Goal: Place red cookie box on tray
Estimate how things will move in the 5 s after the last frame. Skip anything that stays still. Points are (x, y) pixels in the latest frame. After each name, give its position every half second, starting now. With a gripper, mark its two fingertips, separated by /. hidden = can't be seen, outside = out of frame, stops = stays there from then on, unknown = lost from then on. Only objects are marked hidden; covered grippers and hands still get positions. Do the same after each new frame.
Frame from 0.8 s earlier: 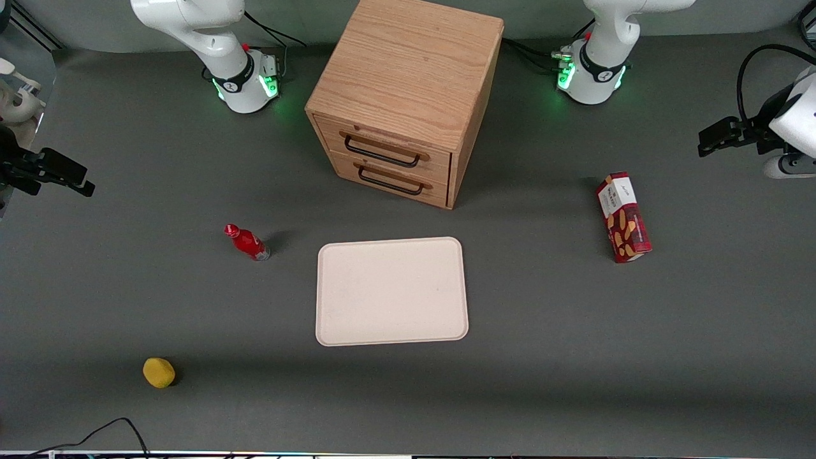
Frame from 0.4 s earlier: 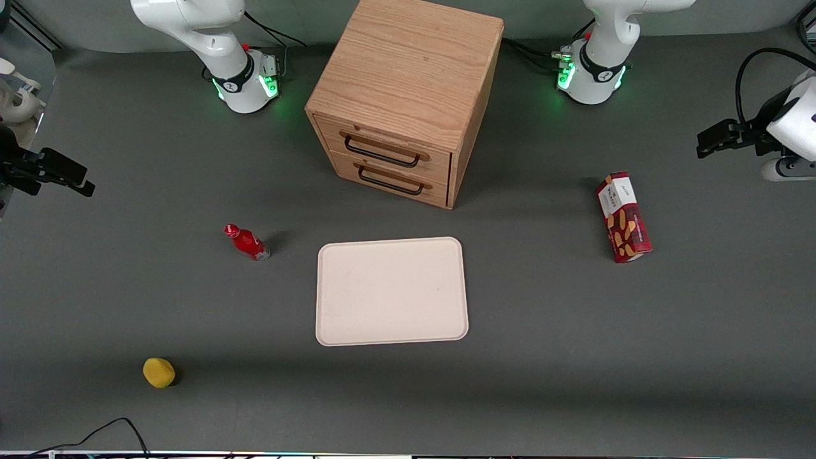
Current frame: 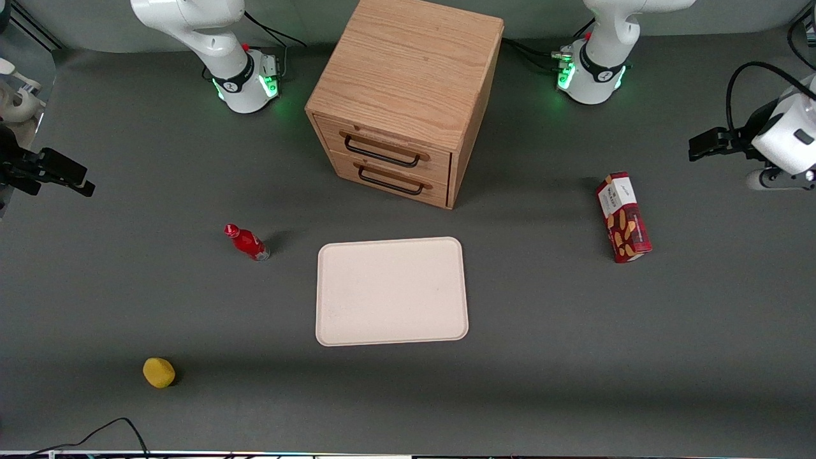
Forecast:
red cookie box: (624, 218) (624, 218) (624, 218) (622, 213) (620, 208) (618, 203) (591, 202) (554, 210) (484, 251) (465, 259) (446, 266)
gripper: (692, 156)/(744, 154) (669, 183)/(713, 180) (632, 209)/(668, 206) (616, 226)/(650, 223) (617, 227)/(631, 226) (620, 213)/(625, 212) (617, 192)/(624, 191) (557, 222)/(564, 219) (485, 265)/(492, 261) (443, 262)/(450, 259) (436, 276)/(442, 273)

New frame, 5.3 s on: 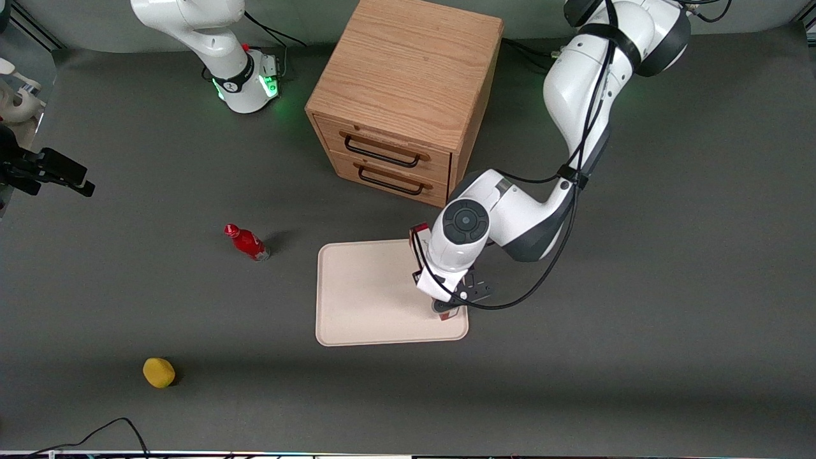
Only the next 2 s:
gripper: (436, 282)/(442, 279) (439, 292)/(446, 290) (432, 296)/(451, 289) (442, 289)/(478, 276) (530, 233)/(578, 233)

